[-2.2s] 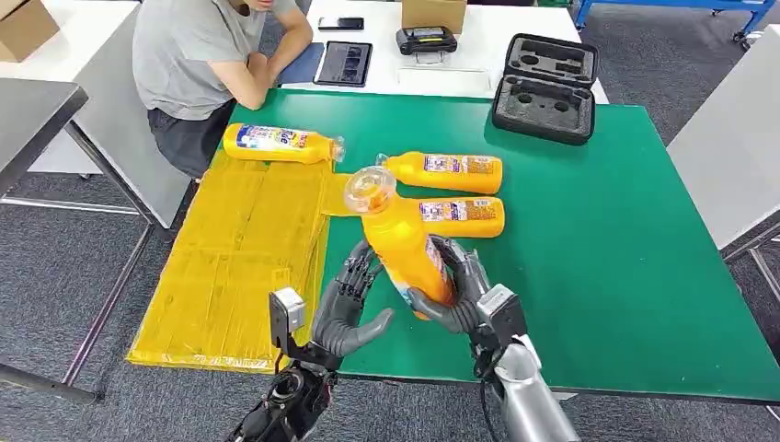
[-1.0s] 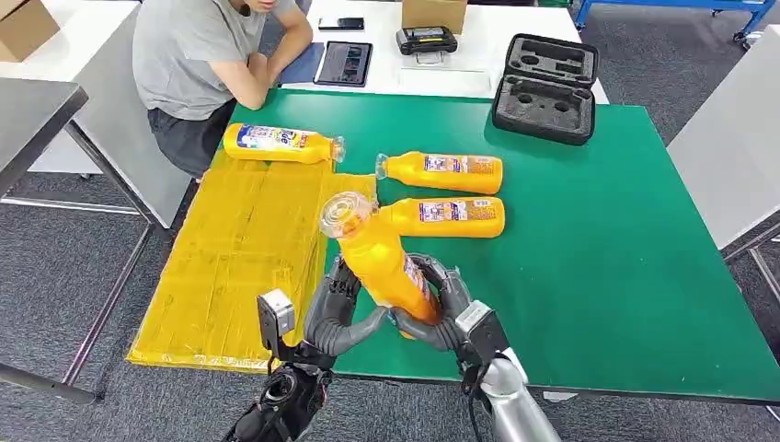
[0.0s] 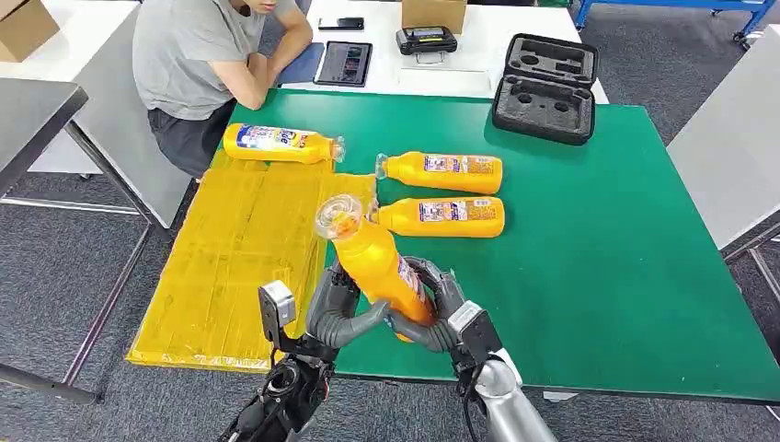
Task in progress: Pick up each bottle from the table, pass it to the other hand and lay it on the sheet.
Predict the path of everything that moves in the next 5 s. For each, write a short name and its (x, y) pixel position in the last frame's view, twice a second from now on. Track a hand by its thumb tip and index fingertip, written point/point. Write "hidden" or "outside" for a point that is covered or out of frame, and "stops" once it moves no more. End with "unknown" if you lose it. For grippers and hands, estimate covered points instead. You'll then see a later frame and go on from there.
orange detergent bottle: (379, 270) (374, 276) (372, 277) (369, 276) (366, 273) (322, 249) (277, 242) (275, 242) (304, 256) (303, 253) (301, 250)
left robot hand: (386, 303)/(353, 253) (385, 304)/(353, 259) (385, 302)/(353, 259) (378, 293)/(349, 254) (375, 289)/(346, 253) (338, 270)/(313, 224) (305, 260)/(290, 209) (299, 261)/(300, 213) (316, 280)/(333, 236) stops
right robot hand: (389, 314)/(401, 258) (385, 320)/(396, 263) (383, 322)/(394, 265) (380, 317)/(395, 265) (384, 316)/(392, 254) (404, 312)/(431, 238) (409, 316)/(442, 240) stops

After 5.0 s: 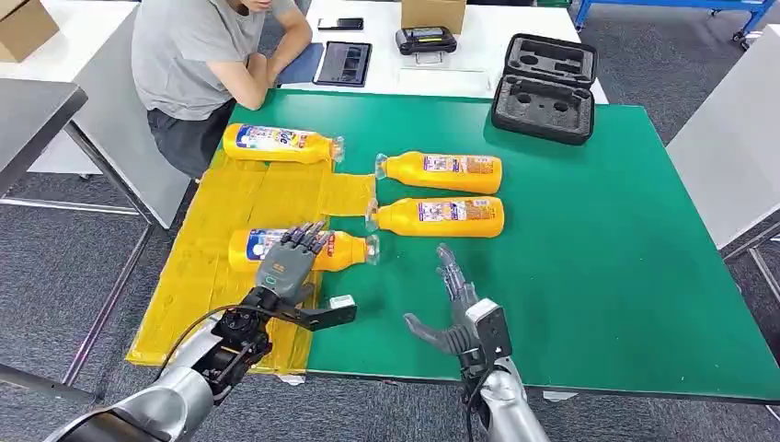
orange detergent bottle: (301, 250) (301, 251) (301, 253) (277, 214) (260, 175) stops
orange detergent bottle: (439, 217) (439, 217) (439, 217) (439, 217) (439, 217) (440, 317) stops
orange detergent bottle: (441, 172) (441, 172) (441, 172) (441, 172) (441, 172) (441, 172) (446, 184) (448, 253) stops
left robot hand: (313, 284)/(329, 232) (327, 293)/(319, 226) (340, 301)/(309, 221) (339, 307)/(293, 223) (336, 317)/(277, 233) (364, 316)/(306, 226) (383, 326)/(340, 227) (383, 322)/(343, 224) (379, 315)/(338, 220) (383, 316)/(345, 220) (385, 315)/(347, 219)
right robot hand: (407, 316)/(441, 245) (424, 303)/(466, 233) (441, 291)/(490, 221) (462, 296)/(525, 229) (496, 320)/(584, 263) (513, 317)/(606, 258) (495, 324)/(584, 258) (472, 328)/(539, 261) (473, 332)/(531, 267) (464, 339)/(508, 270) (467, 338)/(504, 273)
human hand: outside outside (280, 234)/(264, 269) (307, 216)/(289, 241) (394, 205)/(386, 230) (383, 303)/(369, 319) (418, 166)/(411, 186) (419, 230)/(412, 249) outside outside outside

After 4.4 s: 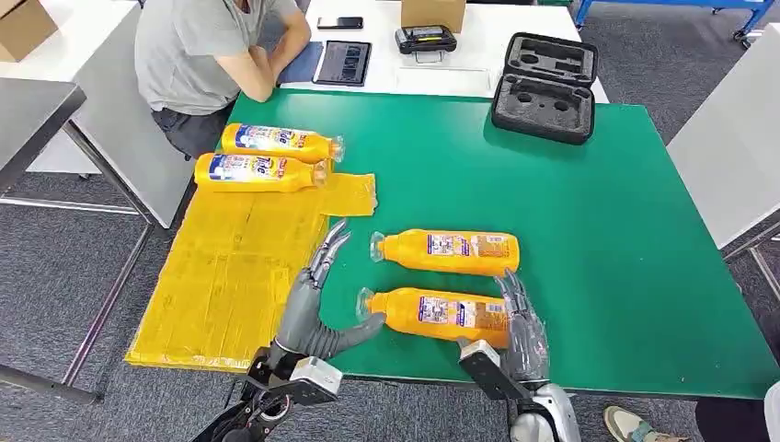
orange detergent bottle: (441, 316) (439, 314) (437, 312) (435, 306) (433, 298) (434, 294) (447, 289) (469, 275) (477, 257) (451, 238) (424, 237)
left robot hand: (383, 316)/(345, 220) (385, 315)/(347, 219) (386, 314)/(349, 219) (390, 314)/(352, 219) (392, 312)/(355, 217) (391, 306)/(350, 211) (369, 289)/(315, 205) (316, 259)/(248, 204) (317, 263)/(257, 220) (389, 315)/(365, 256) (391, 314)/(374, 254)
right robot hand: (463, 339)/(508, 270) (466, 338)/(505, 272) (469, 337)/(502, 275) (470, 334)/(493, 279) (470, 331)/(483, 284) (468, 336)/(481, 288) (469, 338)/(489, 290) (482, 329)/(510, 283) (486, 317)/(518, 270) (465, 301)/(497, 248) (444, 295)/(474, 242)

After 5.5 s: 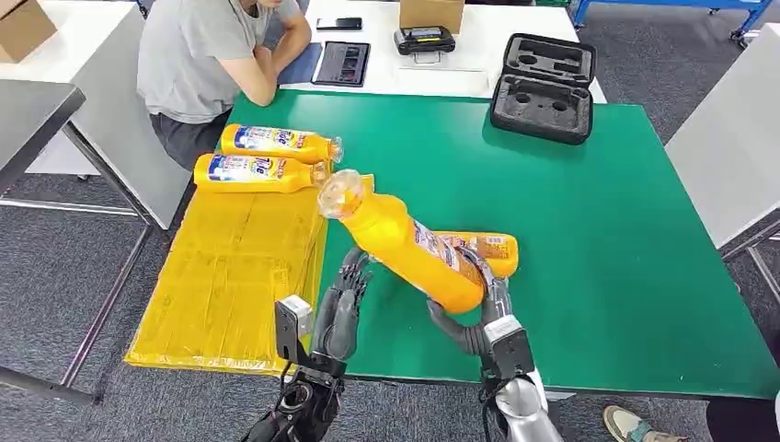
orange detergent bottle: (406, 245) (391, 253) (390, 249) (385, 246) (371, 251) (358, 255) (355, 261) (362, 269) (366, 269) stops
left robot hand: (355, 297)/(363, 249) (346, 302)/(355, 249) (371, 303)/(359, 247) (399, 312)/(365, 244) (397, 305)/(360, 237) (395, 298)/(355, 229) (393, 294)/(350, 231) (389, 295)/(347, 243) stops
right robot hand: (431, 303)/(457, 248) (419, 308)/(442, 253) (416, 304)/(438, 250) (412, 304)/(434, 247) (402, 310)/(422, 250) (391, 316)/(410, 253) (389, 322)/(407, 260) (395, 324)/(416, 266) (397, 322)/(419, 266) stops

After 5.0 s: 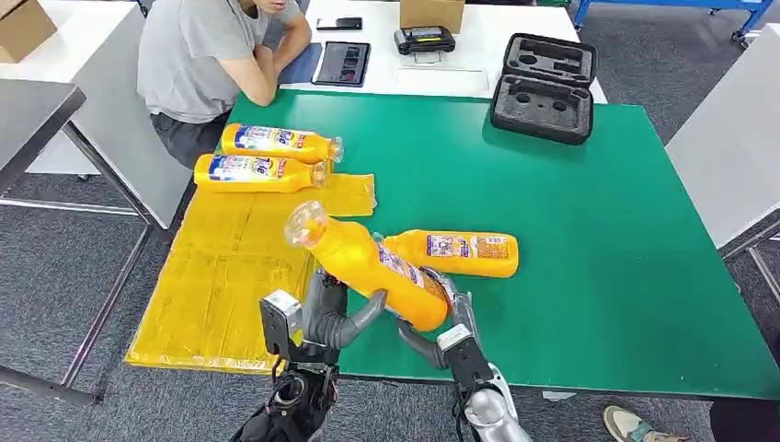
orange detergent bottle: (369, 267) (369, 267) (361, 263) (328, 238) (296, 214) (298, 212) (296, 212) (291, 219) (291, 232) (290, 239) (286, 239)
left robot hand: (384, 292)/(344, 244) (381, 292)/(338, 243) (372, 289)/(326, 241) (347, 265)/(293, 224) (319, 242)/(264, 204) (311, 240)/(283, 191) (305, 240)/(294, 186) (301, 245)/(294, 194) (302, 255)/(301, 207) stops
right robot hand: (401, 324)/(424, 267) (397, 328)/(430, 262) (397, 330)/(438, 258) (402, 333)/(446, 263) (402, 336)/(447, 267) (399, 334)/(445, 267) (397, 334)/(443, 267) (396, 334)/(443, 267) (395, 335)/(439, 268) stops

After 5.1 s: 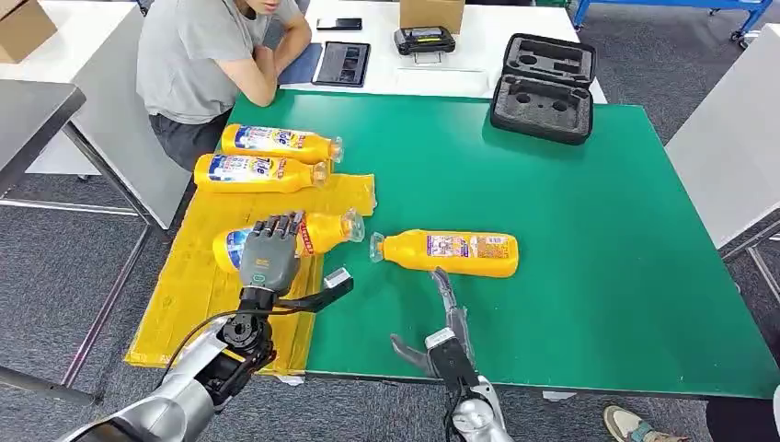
orange detergent bottle: (285, 239) (290, 244) (302, 249) (300, 237) (289, 234) (289, 237) (288, 238) (295, 229) stops
left robot hand: (299, 260)/(302, 212) (304, 265)/(310, 219) (314, 271)/(324, 226) (311, 258)/(321, 212) (302, 253)/(311, 206) (303, 255)/(313, 209) (303, 256)/(312, 211) (310, 254)/(321, 209) (315, 256)/(327, 205) (325, 252)/(340, 192) (364, 300)/(356, 226)
right robot hand: (394, 337)/(436, 270) (392, 338)/(435, 269) (390, 337)/(433, 269) (389, 335)/(431, 267) (388, 333)/(430, 265) (388, 333)/(430, 265) (388, 335)/(430, 265) (382, 331)/(428, 259) (384, 329)/(430, 256) (392, 332)/(441, 258) (424, 319)/(496, 245)

